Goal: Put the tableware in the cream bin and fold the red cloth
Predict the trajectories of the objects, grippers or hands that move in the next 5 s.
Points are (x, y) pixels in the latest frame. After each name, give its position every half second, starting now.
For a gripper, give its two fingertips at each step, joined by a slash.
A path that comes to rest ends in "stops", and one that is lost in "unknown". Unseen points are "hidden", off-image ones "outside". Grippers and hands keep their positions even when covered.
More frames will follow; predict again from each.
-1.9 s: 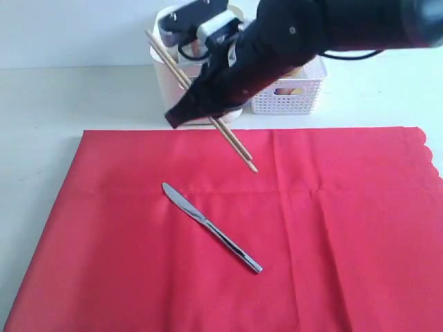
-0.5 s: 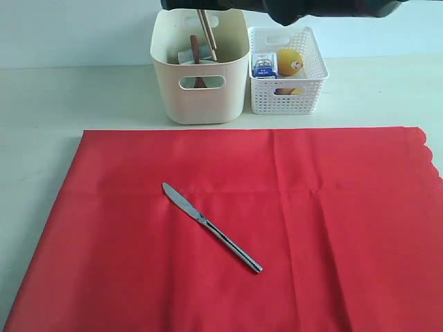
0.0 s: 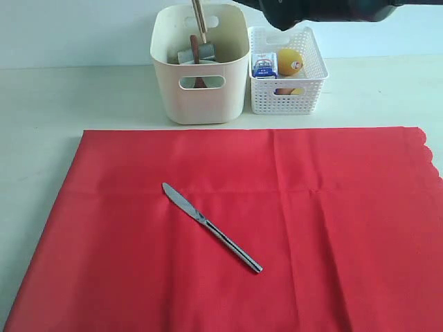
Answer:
wooden chopstick: (198, 6) (192, 29) (188, 39) (201, 35) (201, 35) (201, 35) (201, 36) (201, 36) hidden (201, 36) (209, 47)
wooden chopstick: (197, 10) (187, 34) (168, 54) (169, 56) (169, 56) (169, 56) (169, 56) (169, 56) (169, 56) (169, 56) (165, 49)
silver table knife: (211, 227) (211, 227) (211, 227) (211, 227) (213, 225) (220, 219) (225, 212) (220, 178) (197, 79) (208, 20) (183, 40)
robot's right gripper: outside outside outside (200, 88)/(230, 75) (207, 168)/(233, 154) (193, 232)/(216, 209) (226, 219)/(231, 214) (219, 193)/(224, 188) (198, 63)/(205, 59) outside outside

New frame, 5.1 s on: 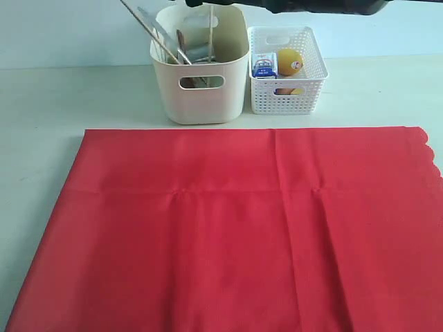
wooden chopstick: (210, 50) (201, 49) (196, 48) stops
wooden chopstick: (164, 48) (192, 52) (208, 54) stops
silver table knife: (176, 48) (203, 58) (217, 64) stops
robot's left gripper: outside outside outside outside outside outside outside outside (14, 152)/(14, 152) (62, 184)/(94, 182) (88, 205)/(123, 206)
robot's right gripper: outside outside (250, 30)/(256, 28) (284, 59)/(285, 58) (318, 178)/(319, 178) (394, 136)/(395, 136) (411, 107)/(411, 107) (361, 177)/(362, 177) (351, 178)/(352, 178) (327, 166)/(327, 166) (316, 198)/(317, 198)

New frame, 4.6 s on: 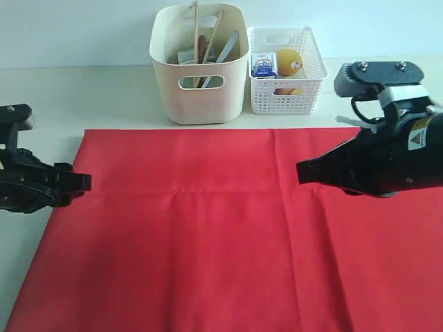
red cloth: (246, 234) (239, 232) (233, 229) (211, 228) (207, 226) (206, 224) (229, 225) (252, 225) (280, 220) (308, 215) (311, 226)
robot's left gripper: (63, 191)/(100, 189) (94, 201)/(127, 204) (100, 198)/(102, 198) (44, 203)/(47, 203) (48, 178)/(51, 178) (122, 140)/(125, 140) (191, 133)/(193, 135) (221, 144)/(224, 145) (298, 134)/(301, 136) (406, 149)/(413, 151) (369, 151)/outside
robot's right gripper: (323, 175)/(323, 175) (316, 199)/(316, 199) (322, 210)/(322, 210) (324, 219)/(325, 219) (331, 255)/(332, 255) (333, 259)/(333, 259) (329, 259)/(329, 259) (326, 222)/(326, 222) (442, 87)/(442, 87) outside outside

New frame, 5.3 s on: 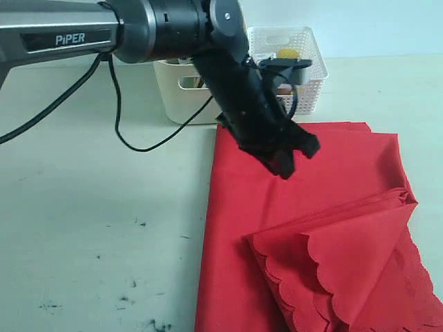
robot's left gripper: (303, 177)/(316, 182) (305, 260)/(306, 261) (427, 285)/(429, 287) (284, 181)/(285, 181) (247, 154)/(248, 154) (253, 63)/(254, 63) (202, 14)/(204, 14) (63, 56)/(65, 56) (23, 75)/(25, 76) (23, 75)/(25, 76) outside

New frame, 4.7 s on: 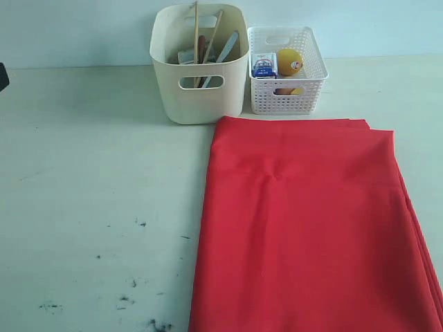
red cloth: (310, 231) (310, 231) (310, 231) (310, 231) (310, 231) (310, 231) (310, 231) (310, 231) (308, 228) (314, 219) (343, 220)
robot's left gripper: (19, 72)/(21, 73) outside outside outside outside stops
robot's right gripper: outside outside outside outside outside outside outside outside (339, 236)/(340, 236) (339, 226)/(340, 226) (391, 226)/(391, 226)

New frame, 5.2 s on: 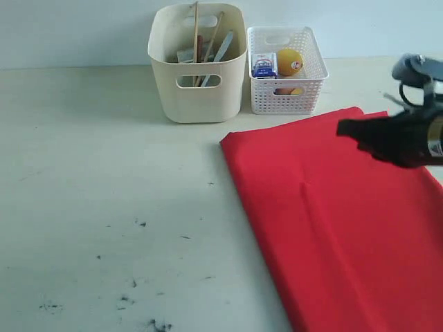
red cloth: (356, 225) (359, 226) (405, 219) (408, 218) (400, 197) (396, 161) (415, 147) (396, 129) (392, 125) (391, 117) (390, 116)
robot's right gripper: (361, 145)/(361, 145) (334, 181)/(334, 182) (411, 169)/(411, 169) outside (408, 206)/(408, 206) (394, 157)/(394, 157) outside (439, 119)/(440, 119) (438, 150)/(438, 150) (415, 125)/(415, 125) outside

